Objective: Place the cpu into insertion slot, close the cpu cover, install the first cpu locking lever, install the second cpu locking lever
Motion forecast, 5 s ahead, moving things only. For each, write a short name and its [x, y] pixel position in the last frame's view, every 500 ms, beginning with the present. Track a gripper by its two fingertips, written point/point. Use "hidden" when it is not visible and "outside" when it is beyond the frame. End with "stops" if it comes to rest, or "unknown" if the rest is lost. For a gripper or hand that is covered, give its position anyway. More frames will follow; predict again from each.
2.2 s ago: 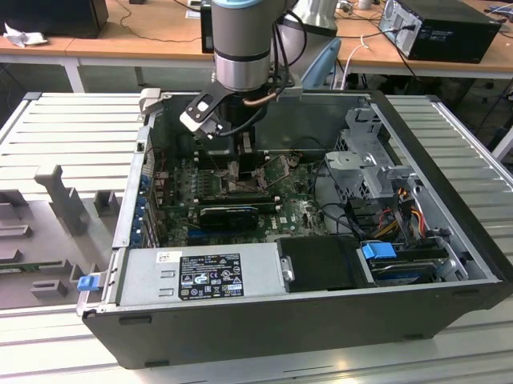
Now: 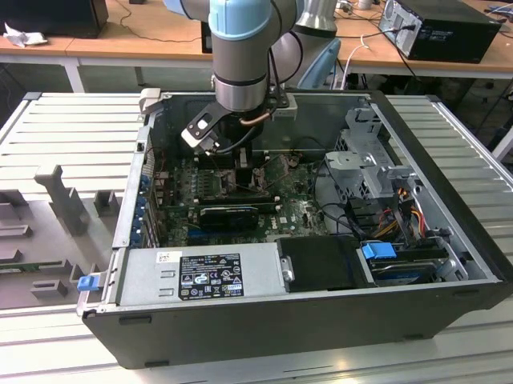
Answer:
gripper: [242, 192]/[240, 176] [242, 192]/[240, 176] [242, 192]/[240, 176] [242, 193]/[241, 175] [243, 193]/[241, 175] [243, 192]/[241, 173] [243, 188]/[241, 173] [242, 182]/[242, 177] [242, 176]/[242, 176] [245, 176]/[245, 176] [249, 176]/[249, 176]

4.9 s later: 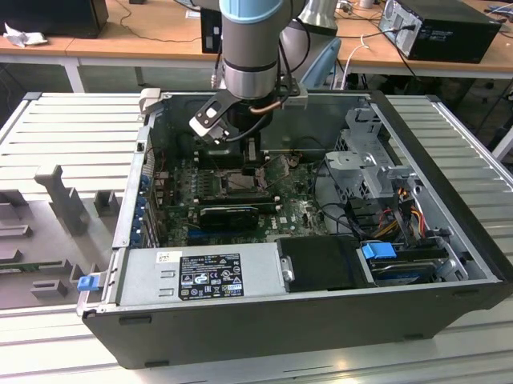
gripper: [248, 176]/[248, 176] [249, 173]/[249, 173] [249, 169]/[249, 169] [250, 163]/[250, 162] [251, 160]/[250, 160] [254, 160]/[254, 160] [256, 160]/[256, 160] [258, 160]/[257, 160] [259, 160]/[259, 160] [261, 160]/[261, 160] [263, 160]/[263, 160]

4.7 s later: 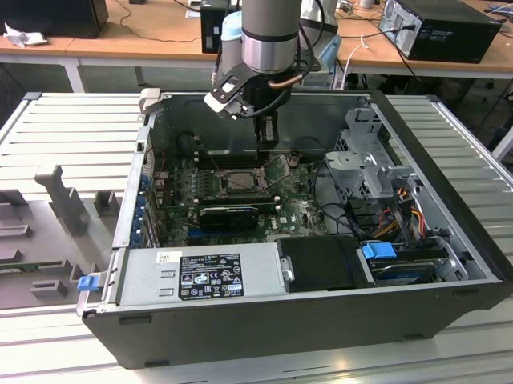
gripper: [262, 160]/[262, 160] [264, 160]/[264, 160] [267, 160]/[267, 160] [269, 160]/[269, 160] [272, 160]/[272, 160] [275, 160]/[275, 159] [278, 160]/[278, 159] [281, 160]/[281, 159] [283, 160]/[283, 159] [287, 159]/[287, 159] [291, 159]/[291, 159]

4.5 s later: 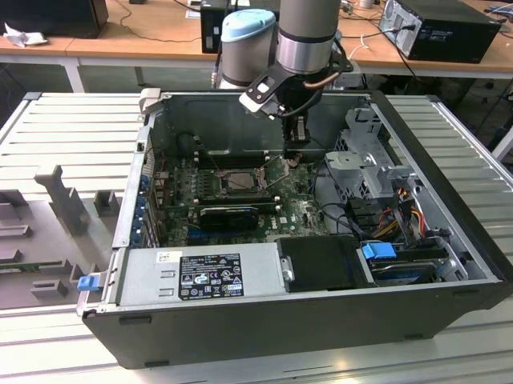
gripper: [287, 159]/[287, 159] [291, 159]/[291, 159] [297, 159]/[296, 159] [300, 159]/[300, 159] [301, 162]/[301, 162] [301, 165]/[301, 165] [301, 166]/[301, 166] [296, 165]/[296, 165] [293, 165]/[293, 165] [288, 165]/[288, 165] [284, 165]/[284, 165]

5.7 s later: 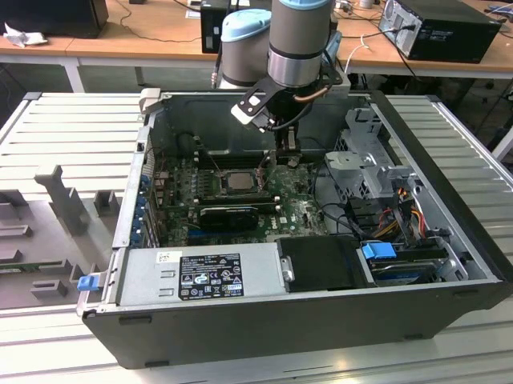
metal CPU socket cover: [267, 167] [266, 167] [265, 166] [264, 166] [263, 166] [263, 166] [262, 166] [261, 166] [261, 166] [260, 166] [253, 171]
gripper: [281, 165]/[281, 165] [280, 165]/[280, 165] [278, 165]/[278, 165] [277, 165]/[277, 165] [276, 165]/[276, 165] [275, 165]/[275, 165] [273, 165]/[273, 165] [272, 165]/[272, 165] [271, 165]/[271, 165] stops

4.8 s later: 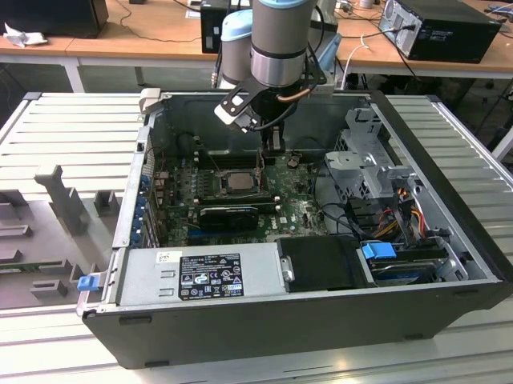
metal CPU socket cover: [259, 166] [244, 178] stops
gripper: [268, 165]/[268, 165] [267, 165]/[267, 165] [266, 166]/[266, 165] [264, 166]/[264, 165] [261, 168]/[261, 167] [258, 171]/[258, 170] [252, 173]/[252, 172] [250, 174]/[250, 174] [244, 174]/[244, 174] stops

